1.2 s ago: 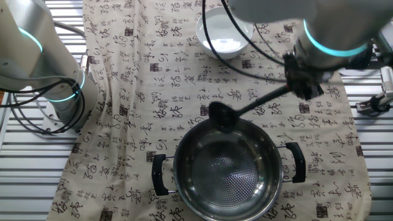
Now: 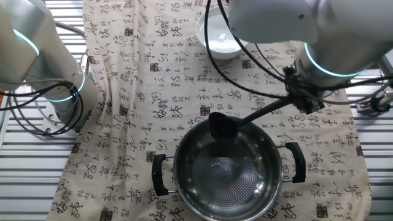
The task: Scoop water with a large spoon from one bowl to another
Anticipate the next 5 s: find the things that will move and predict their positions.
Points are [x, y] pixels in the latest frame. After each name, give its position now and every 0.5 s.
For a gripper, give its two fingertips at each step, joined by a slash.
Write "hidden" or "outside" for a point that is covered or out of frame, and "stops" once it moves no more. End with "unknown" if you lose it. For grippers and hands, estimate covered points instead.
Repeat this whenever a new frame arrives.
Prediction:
black ladle: [260, 113] [264, 130] [268, 138] [266, 140] [266, 140] [261, 142] [253, 147] stops
gripper: [291, 96]/[294, 102] [295, 111]/[299, 117] [296, 117]/[301, 123] [293, 119]/[297, 125] [293, 119]/[297, 125] [287, 123]/[292, 129] [278, 128]/[282, 133] [276, 130]/[280, 136] [275, 127]/[282, 138] [276, 122]/[285, 134] [284, 109]/[293, 121]

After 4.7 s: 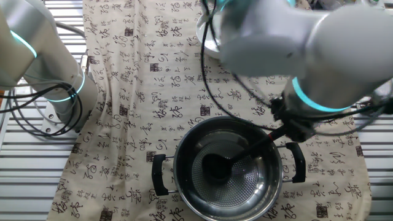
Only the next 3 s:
gripper: [278, 121]/[287, 133] [284, 107]/[293, 119] [290, 92]/[293, 98] [291, 92]/[291, 92] [288, 90]/[288, 90] [292, 98]/[293, 99] [290, 96]/[294, 102]

